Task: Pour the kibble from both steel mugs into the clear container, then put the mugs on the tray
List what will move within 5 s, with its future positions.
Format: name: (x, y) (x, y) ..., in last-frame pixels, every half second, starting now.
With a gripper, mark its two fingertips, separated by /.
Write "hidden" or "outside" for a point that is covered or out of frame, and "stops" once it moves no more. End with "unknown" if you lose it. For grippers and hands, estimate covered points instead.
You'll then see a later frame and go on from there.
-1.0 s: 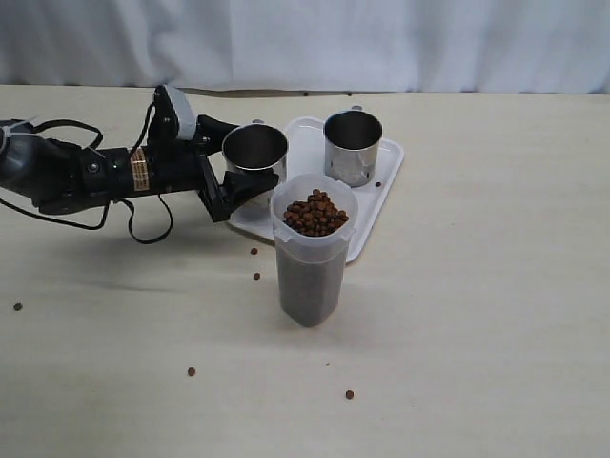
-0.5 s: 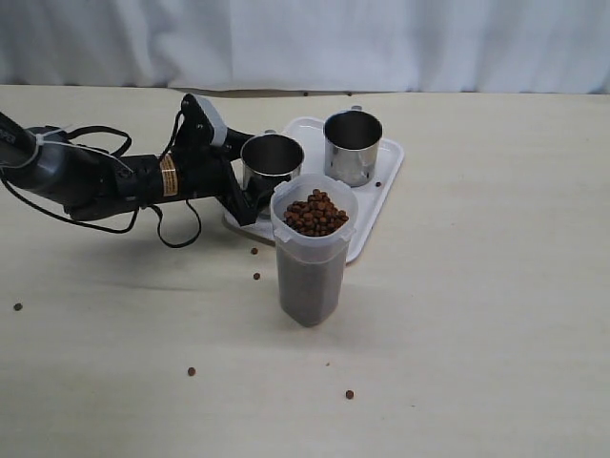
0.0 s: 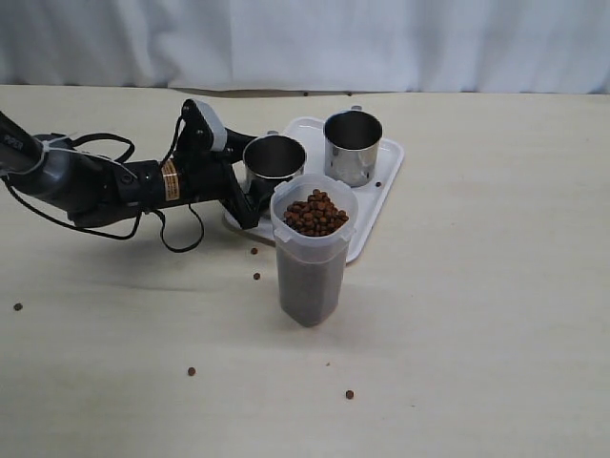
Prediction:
robot's left gripper: (276, 151)/(296, 181) (276, 150)/(298, 185) (277, 153)/(299, 189) (244, 153)/(259, 188) (158, 129)/(169, 138) (17, 43)/(17, 43) outside outside outside outside outside

